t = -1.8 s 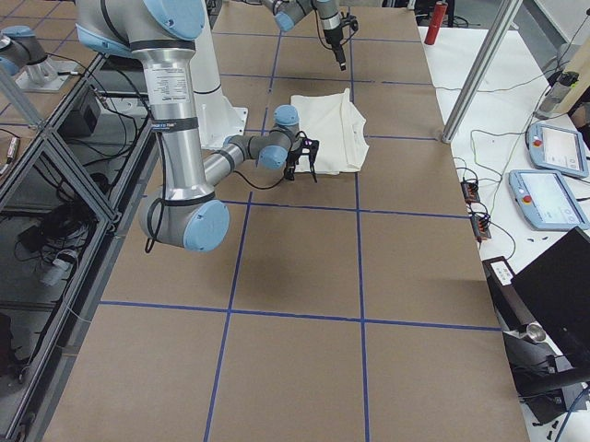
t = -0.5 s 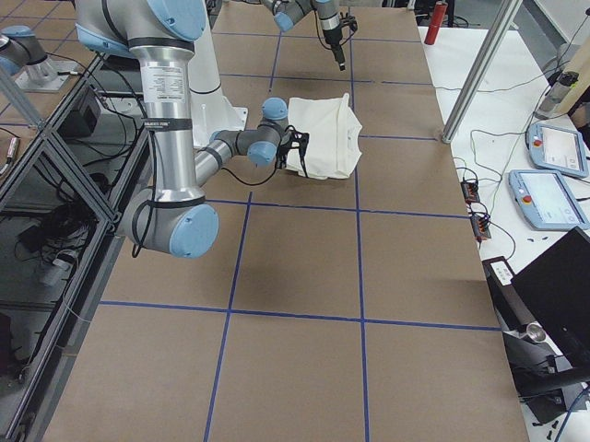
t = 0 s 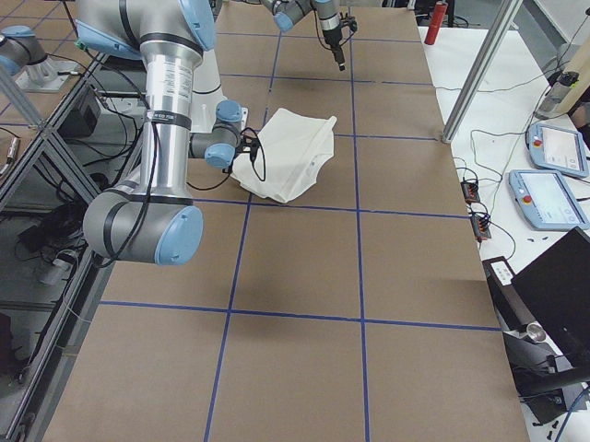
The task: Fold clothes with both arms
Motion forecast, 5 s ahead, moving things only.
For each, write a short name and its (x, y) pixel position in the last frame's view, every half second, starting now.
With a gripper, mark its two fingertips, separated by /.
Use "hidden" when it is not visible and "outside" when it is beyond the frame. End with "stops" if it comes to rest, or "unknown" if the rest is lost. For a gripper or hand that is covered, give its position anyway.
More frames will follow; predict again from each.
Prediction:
cream-white garment: (287, 156) (283, 157) (279, 159) (277, 159) (277, 159) (277, 159) (278, 159) (279, 159) (286, 156) (303, 148) (320, 140)
robot's left gripper: (338, 62)/(342, 71) (335, 63)/(340, 71) (301, 83)/(309, 90) (273, 102)/(282, 110) (274, 108)/(282, 116) (275, 109)/(282, 116) (276, 111)/(281, 116) (278, 114)/(279, 114) (300, 107)/(300, 107) (336, 105)/(336, 105) (364, 101)/(365, 101)
robot's right gripper: (231, 172)/(231, 172) (223, 167)/(222, 175) (260, 144)/(256, 164) (277, 134)/(272, 155) stops

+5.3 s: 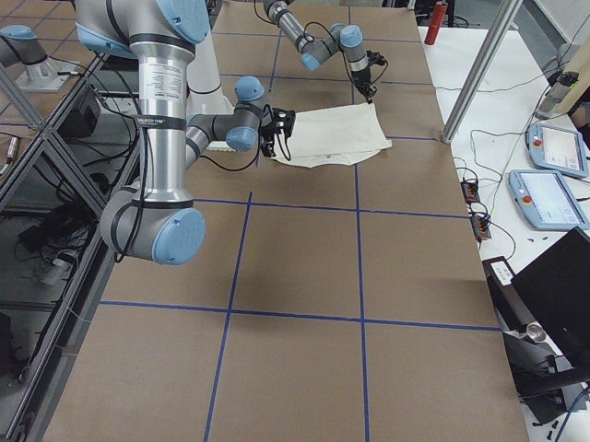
robot's left gripper: (377, 107)/(377, 107) (387, 107)/(387, 107) (385, 100)/(392, 104) (364, 75)/(371, 82) (342, 56)/(347, 63) (338, 53)/(343, 59) stops
robot's right gripper: (279, 135)/(274, 156) (280, 134)/(275, 155) (283, 135)/(278, 156) (294, 139)/(291, 157) (302, 132)/(301, 148) (300, 134)/(300, 148) (295, 140)/(296, 153) (293, 142)/(293, 155) stops

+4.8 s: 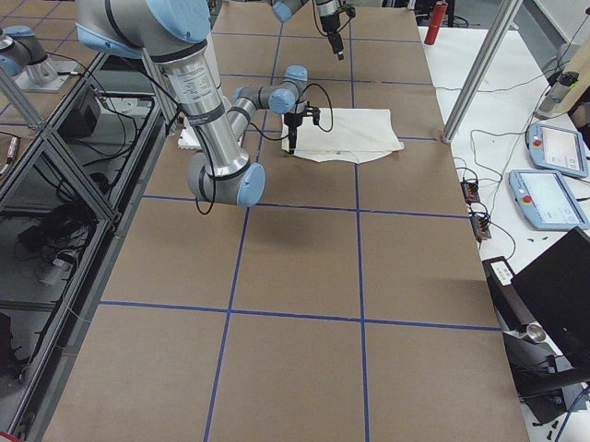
robot's right gripper: (291, 141)/(291, 154) (290, 143)/(290, 155) (289, 145)/(289, 157) (290, 147)/(290, 158) (293, 150)/(293, 162) (294, 155)/(293, 166) (298, 140)/(299, 152) (296, 139)/(298, 152) (292, 145)/(293, 157) (290, 145)/(291, 158) (290, 150)/(291, 162)

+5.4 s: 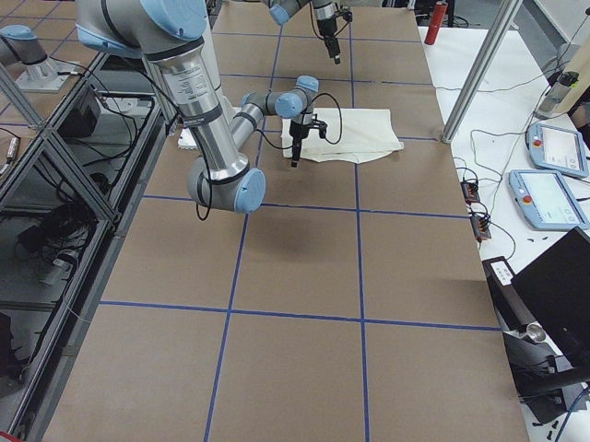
robot's left gripper: (333, 59)/(338, 65) (332, 60)/(337, 66) (325, 66)/(330, 71) (296, 85)/(305, 91) (278, 96)/(288, 103) (277, 101)/(287, 108) (279, 105)/(288, 112) (282, 106)/(290, 113) (282, 108)/(290, 114) stops
robot's right gripper: (293, 155)/(293, 167) (297, 156)/(296, 168) (305, 136)/(305, 150) (307, 117)/(308, 133) (305, 110)/(306, 126) stops

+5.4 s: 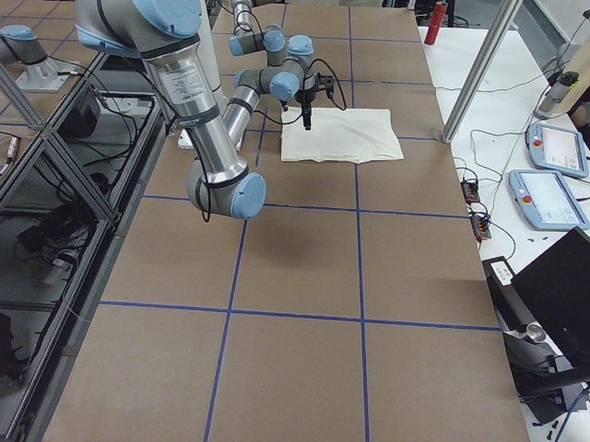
cream-white garment: (339, 135) (339, 135) (339, 134) (339, 134) (339, 134) (339, 134) (339, 135) (339, 135) (335, 134) (329, 133) (323, 132)
robot's left gripper: (286, 111)/(286, 112) (285, 108)/(285, 108) (284, 108)/(285, 108) (285, 108)/(285, 108) (284, 108)/(285, 109) (284, 108)/(285, 109) (285, 108)/(285, 109) (285, 108)/(285, 109) (285, 109)/(285, 109) (282, 103)/(282, 104) (265, 95)/(265, 95)
robot's right gripper: (307, 113)/(308, 130) (304, 116)/(300, 132) (294, 127)/(285, 141) (290, 136)/(280, 149) (290, 143)/(279, 156) (289, 145)/(279, 158) (288, 147)/(280, 158) (286, 149)/(282, 154) (286, 149)/(285, 149) (284, 142)/(284, 143) (263, 133)/(263, 133)

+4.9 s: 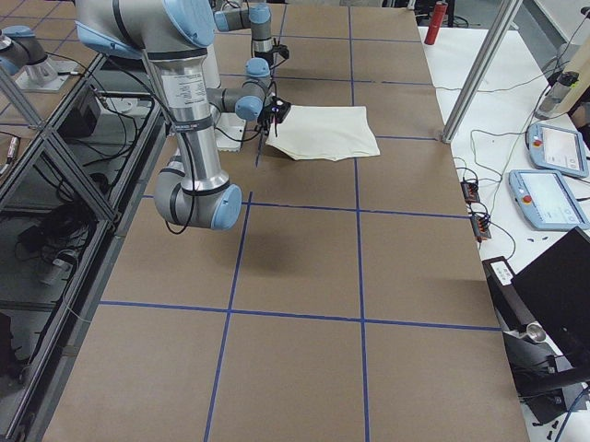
cream-white garment: (324, 132) (323, 132) (323, 132) (331, 132) (335, 133) stops
robot's left gripper: (269, 96)/(269, 96) (260, 94)/(260, 94) (283, 92)/(283, 92) (320, 89)/(320, 90) (343, 92)/(344, 93) (351, 97)/(351, 97) (352, 98)/(353, 99) (352, 90)/(359, 97) (345, 94)/(351, 95) (336, 106)/(341, 106) (332, 112)/(336, 111)
robot's right gripper: (268, 135)/(268, 136) (261, 129)/(261, 129) (293, 125)/(292, 125) (327, 125)/(327, 126) (345, 128)/(345, 128) (353, 131)/(353, 132) (358, 133)/(356, 135) (372, 126)/(364, 140) (382, 126)/(373, 143) stops

